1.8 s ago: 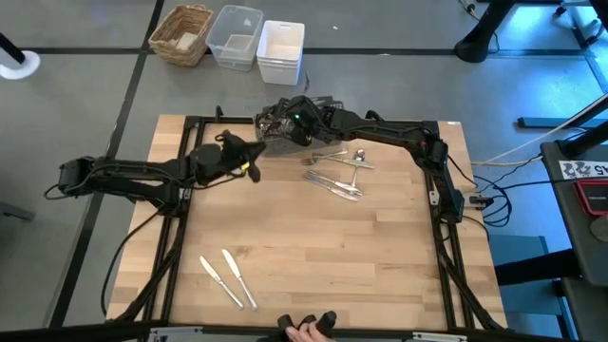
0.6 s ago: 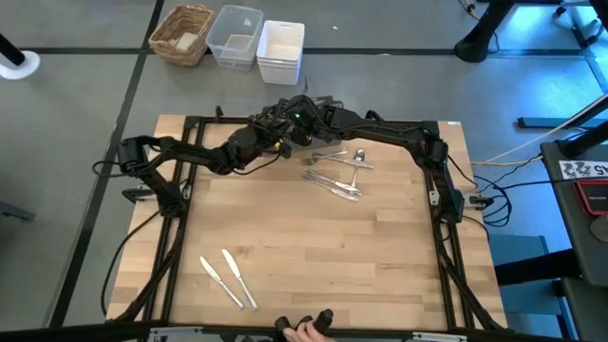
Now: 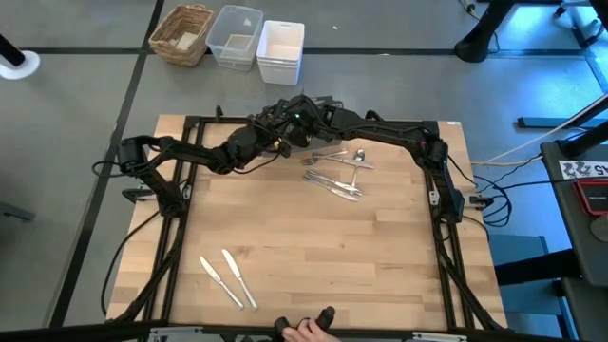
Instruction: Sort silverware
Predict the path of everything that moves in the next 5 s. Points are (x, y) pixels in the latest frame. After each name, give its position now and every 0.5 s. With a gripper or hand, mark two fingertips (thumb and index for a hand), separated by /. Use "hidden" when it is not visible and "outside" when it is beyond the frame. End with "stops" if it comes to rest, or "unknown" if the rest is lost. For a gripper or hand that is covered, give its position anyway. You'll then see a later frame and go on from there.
hand on the right: (284, 330)/(303, 321) (283, 330)/(307, 322) (299, 331)/(310, 325) (325, 334)/(330, 328) (359, 337)/(363, 331) (351, 330)/(345, 316) (350, 323)/(340, 306) (350, 321)/(341, 303) (351, 320)/(342, 302) (352, 324)/(345, 306) (354, 331)/(350, 313)
robot's left gripper: (287, 122)/(288, 123) (287, 122)/(288, 124) (287, 121)/(288, 122) (288, 121)/(289, 122) (294, 127)/(295, 129) (298, 137)/(299, 139) (300, 144)/(301, 146) stops
robot's right gripper: (290, 111)/(289, 111) (292, 113)/(286, 110) (293, 102)/(289, 99) (308, 94)/(307, 88) (324, 120)/(326, 114) (324, 129)/(322, 123) (326, 124)/(324, 119) (327, 121)/(324, 116) (326, 125)/(324, 120) (331, 121)/(331, 120) (336, 118)/(336, 117)

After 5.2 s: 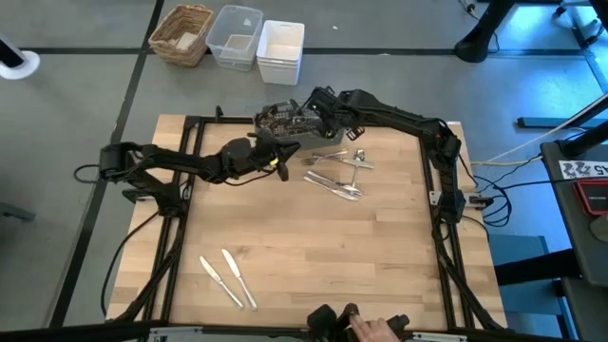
hand on the right: (354, 333)/(352, 316) (340, 337)/(338, 326) (317, 335)/(314, 325) (308, 337)/(304, 326) (299, 339)/(295, 329) (292, 340)/(284, 332) (290, 340)/(280, 330) (290, 339)/(281, 328) (298, 336)/(292, 326) (315, 330)/(315, 321) (322, 328)/(324, 316)
robot's left gripper: (299, 143)/(300, 145) (269, 147)/(269, 147) (261, 145)/(262, 145) (260, 148)/(260, 148) (260, 148)/(260, 148) (260, 148)/(260, 148) (241, 152)/(241, 152) (245, 175)/(245, 175) (246, 181)/(247, 181) stops
robot's right gripper: (338, 112)/(338, 112) (338, 106)/(338, 105) (322, 102)/(322, 102) (318, 105)/(317, 105) (310, 102)/(310, 102) (307, 104)/(307, 104) stops

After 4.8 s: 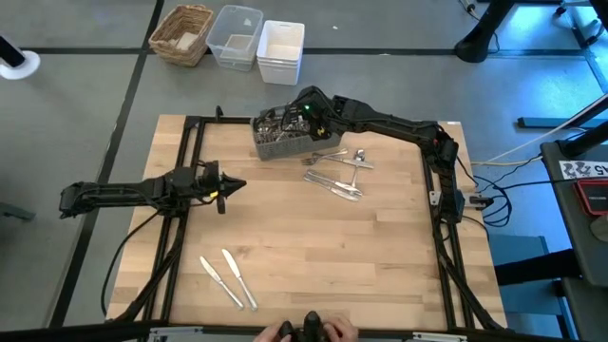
hand on the right: (326, 327)/(330, 318) (317, 329)/(316, 313) (333, 326)/(334, 307) outside outside outside outside outside outside outside outside
hand on the left: (289, 336)/(283, 321) (283, 339)/(278, 324) (269, 336)/(272, 322) (286, 338)/(284, 325) (303, 339)/(297, 327) outside outside outside outside outside outside
robot's right gripper: (303, 105)/(303, 105) (304, 104)/(303, 104) (311, 91)/(297, 94) (310, 89)/(302, 76) (276, 123)/(277, 106) (275, 139)/(276, 122) (296, 132)/(299, 113) (340, 146)/(343, 129) (350, 169)/(356, 156) (348, 184)/(353, 172) (335, 173)/(341, 160)

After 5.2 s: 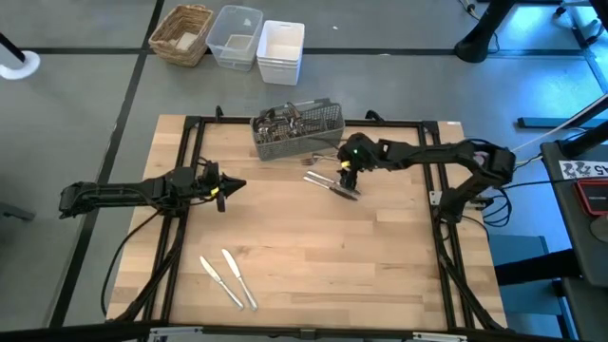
silver spoon: hidden (357, 166) (357, 166) (361, 175) (365, 183) (369, 192) (376, 202) stops
silver knife: (344, 161) (344, 161) (342, 161) (347, 166) (352, 171) (358, 178) (369, 190) (378, 193) hidden hidden hidden
silver fork: (323, 158) (323, 158) (323, 158) (328, 162) (332, 166) (339, 171) (350, 179) (349, 179) (344, 174) (338, 169) (335, 166)
robot's right gripper: (337, 171)/(342, 158) (343, 167)/(348, 155) (342, 167)/(345, 160) (344, 166)/(345, 165) (346, 171)/(347, 169) (359, 179)/(359, 178) (371, 195)/(371, 195) (373, 191)/(373, 191) (381, 185)/(381, 185) (381, 143)/(381, 143) (365, 105)/(365, 105)

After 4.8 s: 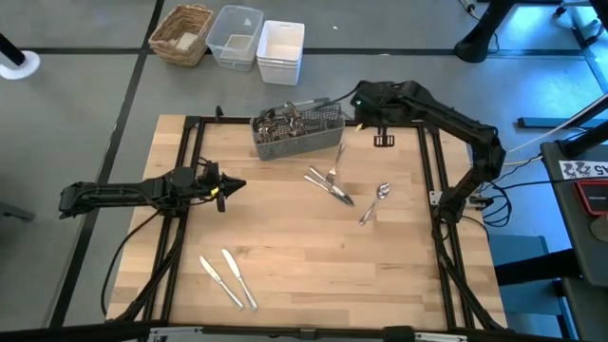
silver knife: hidden hidden hidden (329, 98) (325, 112) stops
hand on the right: outside outside outside (332, 334)/(325, 315) (333, 335)/(328, 318) (329, 340)/(332, 334) outside outside outside (343, 340)/(348, 336) (346, 339)/(349, 332)
robot's left gripper: (247, 183)/(247, 183) (246, 182)/(246, 182) (246, 182)/(246, 182) (246, 182)/(246, 182) (246, 182)/(246, 182) (246, 182)/(246, 182) (247, 180)/(247, 180) (245, 176)/(245, 176) (250, 190)/(250, 191) (256, 199)/(256, 199) (257, 199)/(257, 200)
robot's right gripper: (379, 118)/(379, 118) (345, 84)/(345, 84) (334, 97)/(333, 96) (328, 104)/(327, 103) (330, 102)/(327, 101) (327, 96)/(326, 95) (340, 140)/(340, 139) (337, 165)/(335, 157) (339, 177)/(335, 170) (336, 173)/(331, 167) (339, 163)/(335, 157)

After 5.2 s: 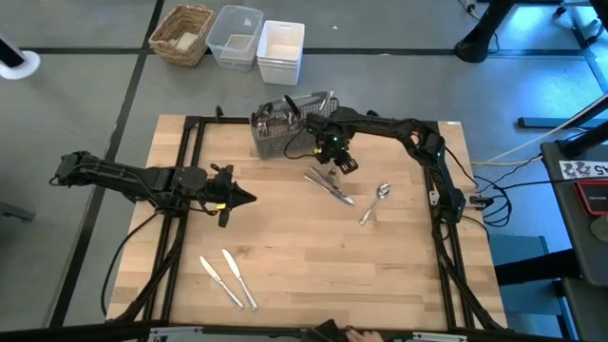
silver spoon: (376, 202) (376, 202) (376, 202) (376, 202) (376, 202) (376, 202) (375, 201) (374, 200) (372, 200) (368, 200) (358, 196)
robot's right gripper: (339, 163)/(335, 157) (339, 171)/(335, 165) (343, 173)/(339, 167) (371, 190)/(370, 183) (377, 199)/(384, 196) (370, 205)/(378, 205) (365, 204)/(373, 206) (367, 200)/(374, 202) (372, 196)/(372, 196) (370, 197)/(371, 197) (358, 194)/(358, 194)

